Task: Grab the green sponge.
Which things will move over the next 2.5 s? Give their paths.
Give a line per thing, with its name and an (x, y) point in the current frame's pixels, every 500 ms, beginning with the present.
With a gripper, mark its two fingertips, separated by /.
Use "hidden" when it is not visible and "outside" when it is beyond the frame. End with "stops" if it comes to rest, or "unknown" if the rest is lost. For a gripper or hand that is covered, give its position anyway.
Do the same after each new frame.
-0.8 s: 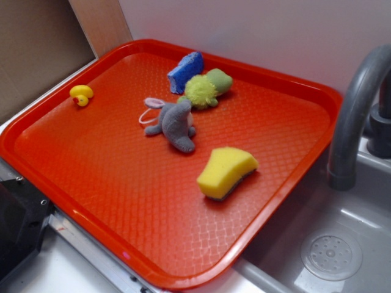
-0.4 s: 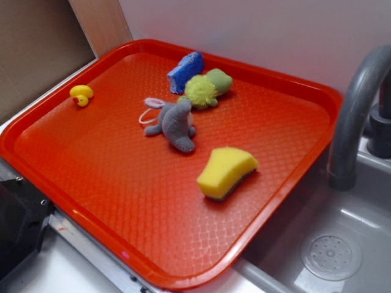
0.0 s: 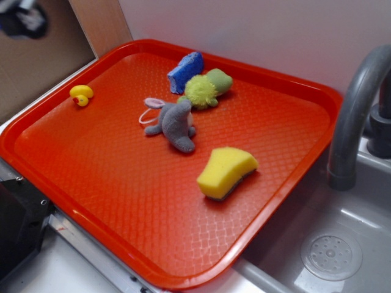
yellow sponge with dark green scouring pad: (227, 173) (227, 173) (228, 173) (228, 172) (227, 167) (225, 165)
black robot gripper: (0, 11)/(32, 33) (69, 66)/(105, 89) (139, 122)/(178, 145) (196, 165)/(236, 187) (203, 163)/(236, 182) (204, 163)/(232, 179)

